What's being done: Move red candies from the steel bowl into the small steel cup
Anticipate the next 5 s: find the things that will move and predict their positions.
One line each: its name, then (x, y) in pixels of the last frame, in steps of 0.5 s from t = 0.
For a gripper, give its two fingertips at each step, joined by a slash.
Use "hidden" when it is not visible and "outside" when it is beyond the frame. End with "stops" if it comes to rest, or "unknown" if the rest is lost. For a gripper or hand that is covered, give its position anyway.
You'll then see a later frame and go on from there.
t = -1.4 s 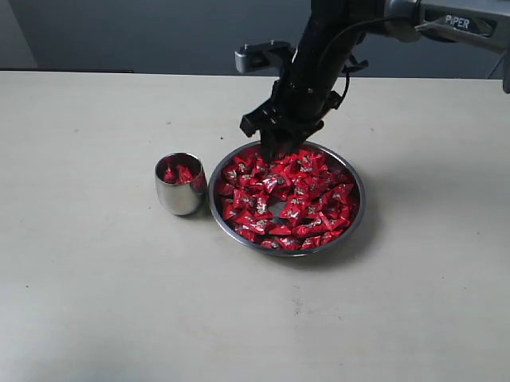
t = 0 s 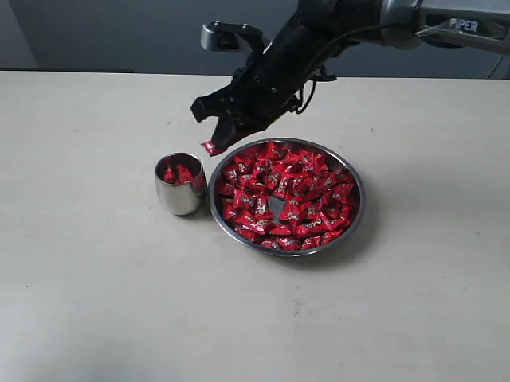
red wrapped candy: (213, 147) (201, 156) (190, 165) (181, 173) stops
red wrapped candy: (262, 207) (262, 207) (262, 207) (262, 207) (262, 208) (265, 203) (239, 172) (187, 149) (177, 166) stops
robot's right gripper: (212, 146)/(213, 146) (165, 169)/(193, 161) (245, 125)/(274, 119) (253, 183)/(283, 178) (249, 184)/(279, 180) (249, 211)/(261, 209) (261, 165)/(261, 165) (162, 148)/(162, 148) (167, 156)/(191, 150) (247, 129)/(270, 125) (248, 181)/(270, 179)

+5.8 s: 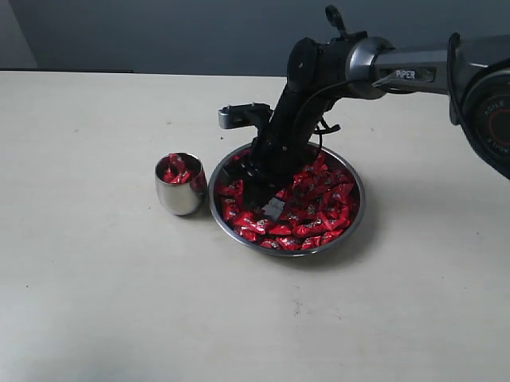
red wrapped candy: (253, 207) (243, 168) (232, 161) (195, 154) (189, 162) stops
red wrapped candy: hidden (261, 196) (261, 196) (261, 196) (261, 196) (261, 196) (261, 196) (261, 196) (267, 197) (258, 148) (164, 140)
robot's right gripper: (242, 210)/(251, 208) (240, 162)/(241, 162) (237, 158)/(237, 158) (187, 149)/(187, 149) (187, 154)/(188, 154) (177, 161)/(198, 160) (207, 146)/(228, 138) (248, 203)/(270, 192) (248, 195)/(265, 188) (243, 142)/(243, 141) (147, 125)/(148, 124)

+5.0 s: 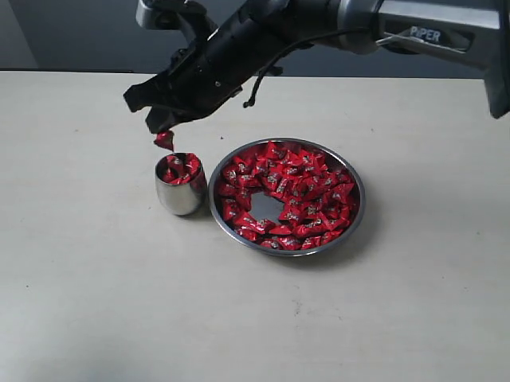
red wrapped candy: (164, 140) (166, 155) (171, 158) (175, 165) (171, 162) stops
robot's right gripper: (147, 125)/(148, 124) (143, 157)/(144, 157) (153, 147)/(153, 147) (159, 156)/(159, 156) (147, 154)/(167, 145) (220, 92)/(224, 91) (418, 93)/(419, 93) outside outside outside outside

